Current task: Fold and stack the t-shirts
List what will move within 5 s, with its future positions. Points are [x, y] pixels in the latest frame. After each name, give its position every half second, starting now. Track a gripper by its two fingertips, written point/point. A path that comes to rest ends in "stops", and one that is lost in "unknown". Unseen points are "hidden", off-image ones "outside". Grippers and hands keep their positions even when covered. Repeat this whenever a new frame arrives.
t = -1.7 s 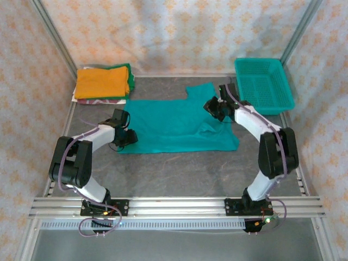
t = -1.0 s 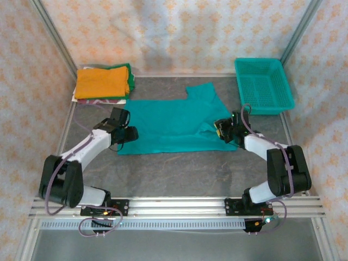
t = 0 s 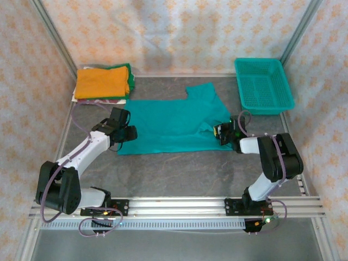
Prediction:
teal t-shirt: [180, 123] [180, 123] [180, 122] [180, 122] [180, 122] [179, 122] [181, 124] [184, 134] stops
robot's left gripper: [124, 135]/[133, 133] [124, 136]/[133, 134] [124, 136]/[133, 135] [124, 135]/[133, 133] [124, 135]/[133, 133] [125, 133]/[134, 131] [124, 143]/[133, 140] [127, 155]/[134, 151] [123, 114]/[134, 111] [117, 106]/[129, 103] [122, 110]/[132, 108]
robot's right gripper: [215, 128]/[215, 129] [213, 120]/[213, 120] [211, 110]/[215, 116] [209, 120]/[209, 120] [202, 123]/[202, 123] [212, 114]/[213, 115] [219, 128]/[219, 129] [228, 142]/[228, 143] [222, 101]/[227, 104] [211, 86]/[219, 89] [210, 90]/[220, 93]

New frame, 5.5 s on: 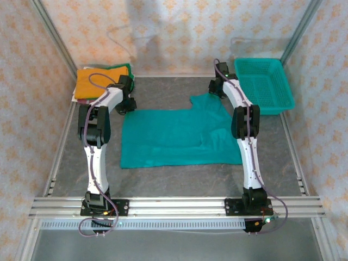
teal t-shirt: [184, 134] [183, 134] [183, 134] [182, 133] [181, 132] [180, 132] [179, 135] [179, 136] [179, 140] stops
robot's left gripper: [127, 111]/[130, 110] [127, 110]/[127, 110] [127, 107]/[127, 107] [123, 104]/[123, 104] [123, 113]/[123, 113] [119, 111]/[119, 111] [119, 117]/[119, 117] [118, 119]/[118, 119] [110, 131]/[118, 130] [127, 120]/[134, 120] [128, 127]/[136, 127]
robot's right gripper: [212, 92]/[216, 93] [214, 94]/[214, 94] [217, 85]/[217, 85] [222, 84]/[222, 84] [223, 90]/[223, 90] [225, 94]/[225, 94] [227, 99]/[227, 99] [228, 100]/[228, 100] [231, 110]/[236, 112] [207, 104]/[214, 106] [198, 118]/[207, 119]

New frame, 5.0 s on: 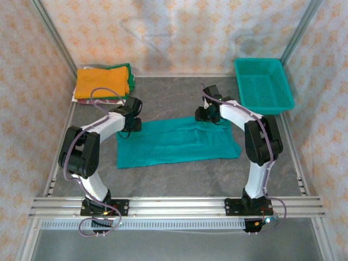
robot's right gripper: [198, 118]/[207, 119] [199, 120]/[203, 120] [202, 123]/[202, 123] [202, 122]/[206, 122] [198, 118]/[204, 119] [203, 117]/[203, 117] [202, 127]/[202, 127] [202, 133]/[206, 134] [212, 114]/[215, 116] [208, 122]/[209, 123] [212, 137]/[213, 137]

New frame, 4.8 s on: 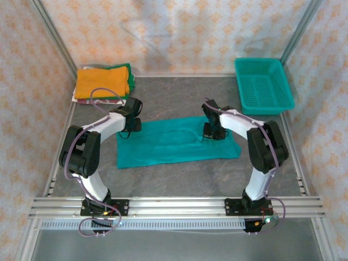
robot's left gripper: [128, 127]/[136, 126] [128, 126]/[136, 126] [127, 131]/[135, 130] [128, 151]/[135, 149] [135, 130]/[143, 129] [138, 137]/[145, 136] stops
robot's right gripper: [211, 137]/[212, 138] [206, 125]/[207, 126] [210, 136]/[211, 136] [206, 125]/[207, 126] [221, 113]/[224, 115] [218, 121]/[222, 125] [217, 122]/[217, 122] [221, 119]/[221, 119] [222, 132]/[222, 134] [223, 133]/[223, 133] [224, 141]/[224, 141]

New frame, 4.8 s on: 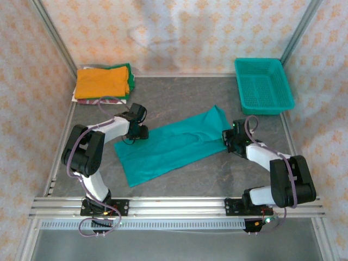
teal t-shirt: [177, 145] [177, 146] [177, 146] [176, 146] [176, 146] [176, 145] [175, 145] [171, 142] [167, 138] stops
robot's left gripper: [137, 136]/[145, 136] [137, 136]/[145, 135] [136, 135]/[143, 133] [135, 135]/[141, 132] [135, 135]/[140, 133] [135, 135]/[140, 133] [134, 136]/[140, 134] [130, 144]/[136, 142] [132, 140]/[138, 138] stops
robot's right gripper: [224, 137]/[224, 137] [230, 131]/[232, 136] [209, 113]/[210, 114] [224, 121]/[225, 122] [206, 109]/[206, 109] [216, 118]/[216, 118] [221, 119]/[221, 119] [199, 96]/[199, 96] [198, 92]/[199, 93] [196, 112]/[198, 114] [195, 114]/[199, 117]

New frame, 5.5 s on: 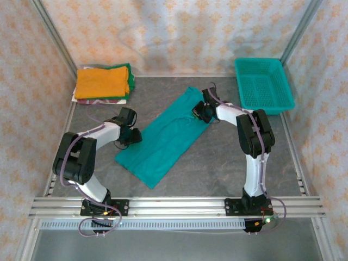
teal t-shirt: [165, 136] [166, 136] [166, 135] [166, 135] [167, 137] [169, 136] [168, 126] [168, 125] [168, 124] [171, 122] [173, 121]
robot's left gripper: [133, 141]/[138, 139] [133, 140]/[139, 139] [134, 139]/[139, 138] [134, 139]/[140, 137] [134, 140]/[140, 138] [138, 151]/[145, 149] [139, 145]/[146, 144] [142, 135]/[149, 133] [143, 128]/[150, 127] [133, 126]/[143, 123] [138, 153]/[148, 151]
robot's right gripper: [195, 114]/[195, 114] [196, 110]/[196, 110] [198, 117]/[198, 117] [201, 120]/[202, 121] [201, 108]/[201, 108] [192, 106]/[192, 106] [176, 88]/[178, 89] [188, 106]/[188, 106] [188, 112]/[188, 112] [193, 106]/[193, 106] [191, 108]/[195, 110]

